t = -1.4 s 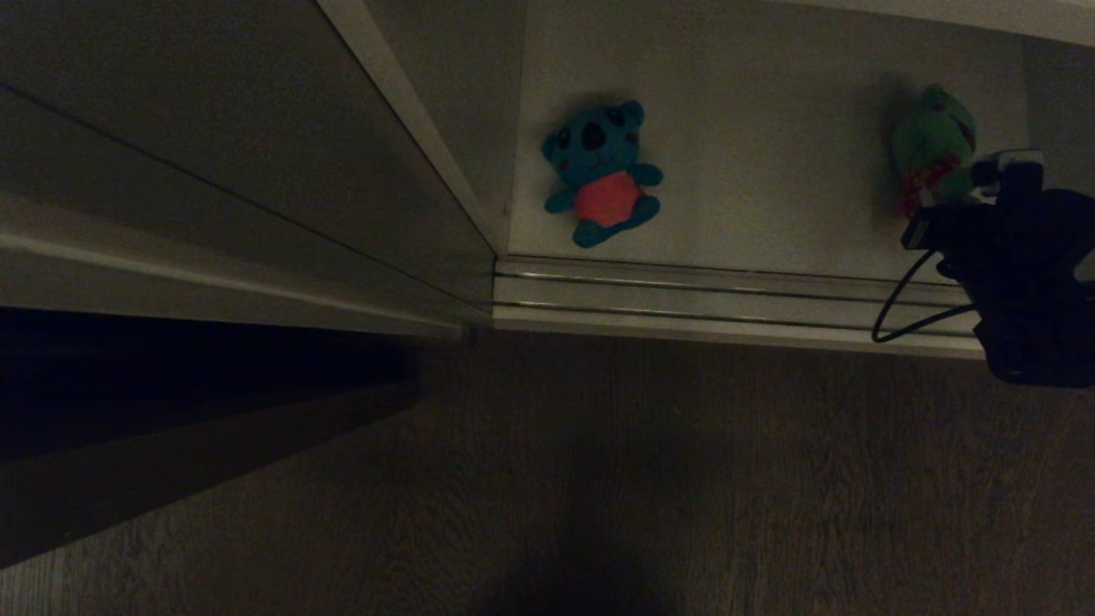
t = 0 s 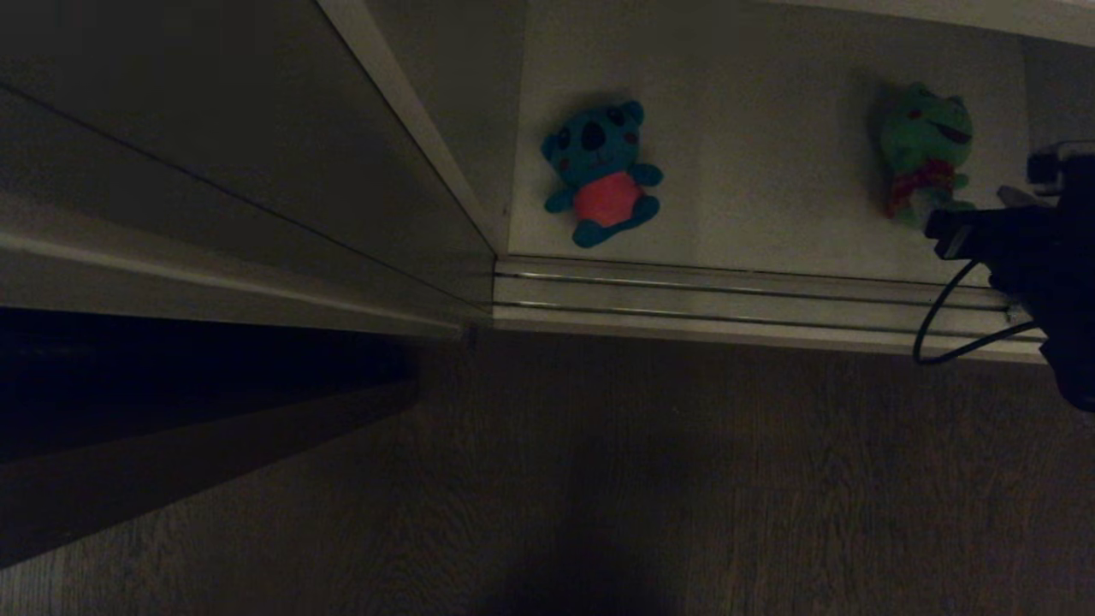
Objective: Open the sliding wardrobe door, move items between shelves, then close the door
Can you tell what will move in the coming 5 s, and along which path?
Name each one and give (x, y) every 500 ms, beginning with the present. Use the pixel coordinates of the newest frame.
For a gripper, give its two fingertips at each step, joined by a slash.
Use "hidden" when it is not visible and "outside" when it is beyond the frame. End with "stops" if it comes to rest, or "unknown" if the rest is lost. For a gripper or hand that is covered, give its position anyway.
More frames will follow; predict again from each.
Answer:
green frog plush toy: (926, 159) (926, 159) (926, 159) (926, 159) (926, 159) (926, 159) (926, 159) (926, 159) (926, 159) (926, 159) (901, 183)
robot's right gripper: (916, 204)/(997, 205) (928, 284)/(998, 280) (1008, 393)/(1010, 393) outside outside outside outside stops

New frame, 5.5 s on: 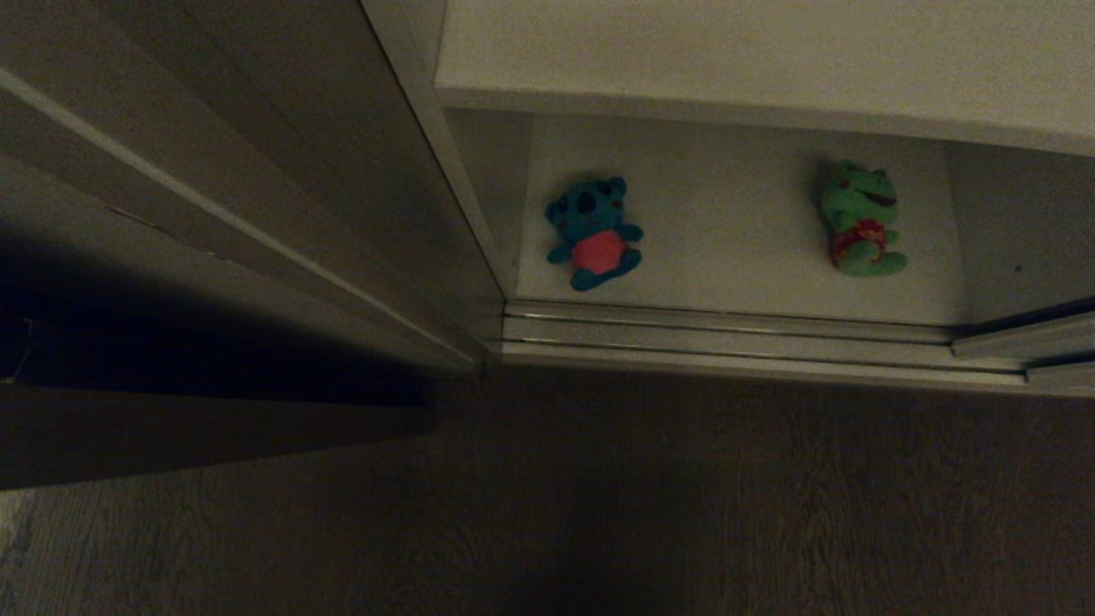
green frog plush toy: (862, 221) (832, 253) (811, 284) (792, 314) (778, 340) (776, 348) (774, 350) (773, 351) (765, 354) (727, 356) (690, 356)
pale green sliding wardrobe door: (1064, 375) (1053, 390) (1046, 408) (1041, 424) (1037, 435) (1035, 439) (1035, 440) (1035, 440) (1032, 444) (1021, 437) (1009, 423)

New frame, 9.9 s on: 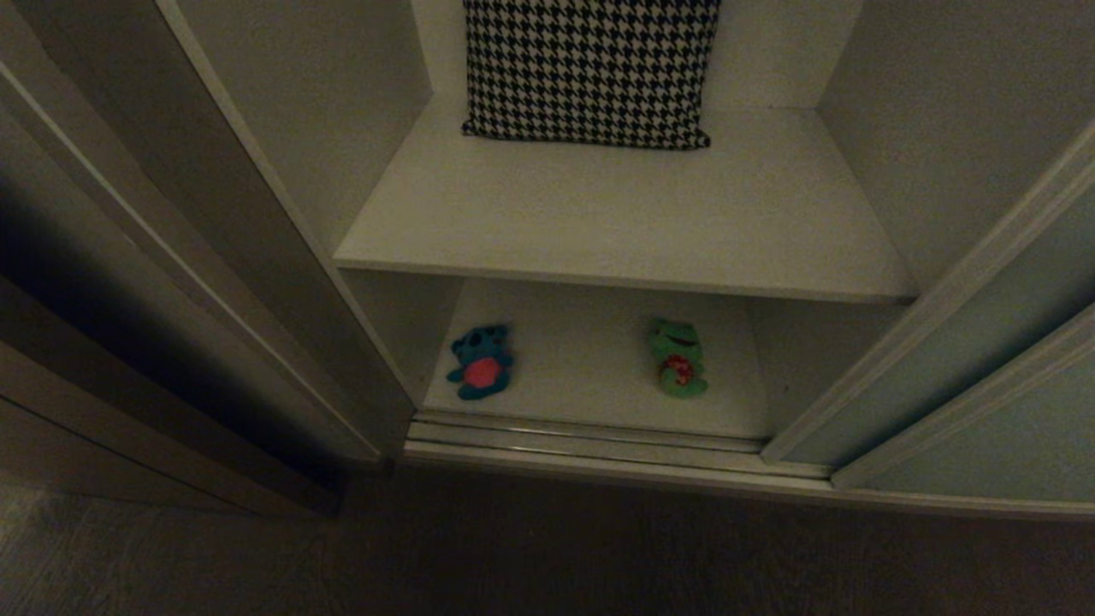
pale green sliding wardrobe door: (1004, 424) (1004, 424) (1004, 423) (1003, 421) (997, 411) (988, 393) (978, 365) (968, 336) (959, 312) (955, 302) (941, 288)
robot's right gripper: outside outside outside outside outside outside outside outside outside outside (1031, 59)/(1033, 59)

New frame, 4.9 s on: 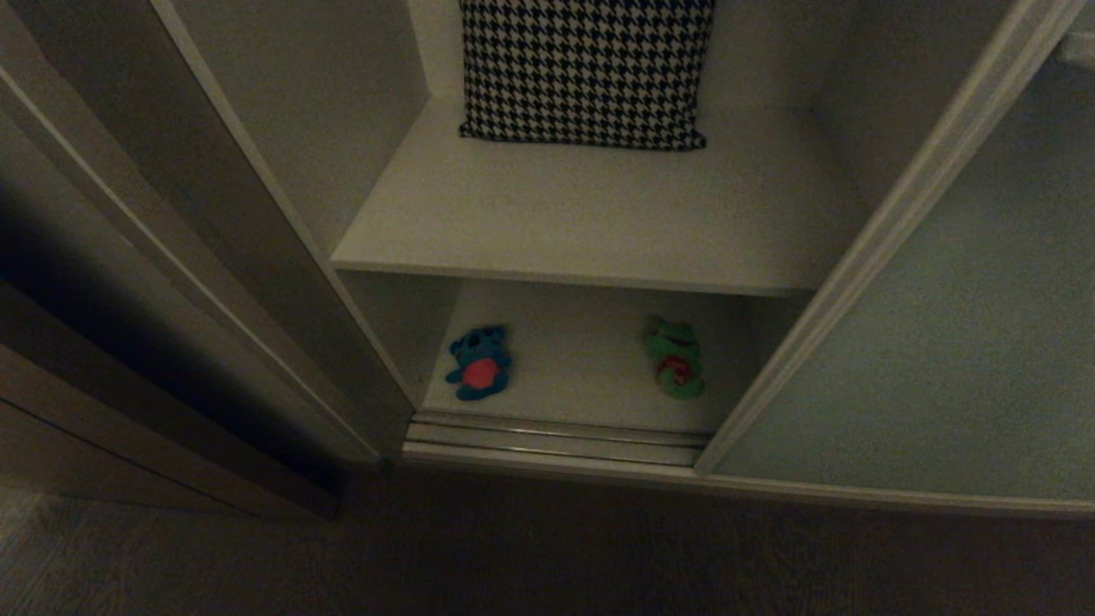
pale green sliding wardrobe door: (948, 291) (894, 270) (840, 250) (776, 234) (708, 222) (655, 212) (645, 210) stops
robot's right gripper: (1043, 60)/(1045, 60) (895, 64)/(897, 63) (835, 60)/(837, 59) (1078, 161)/(1080, 160) outside outside outside outside outside outside outside

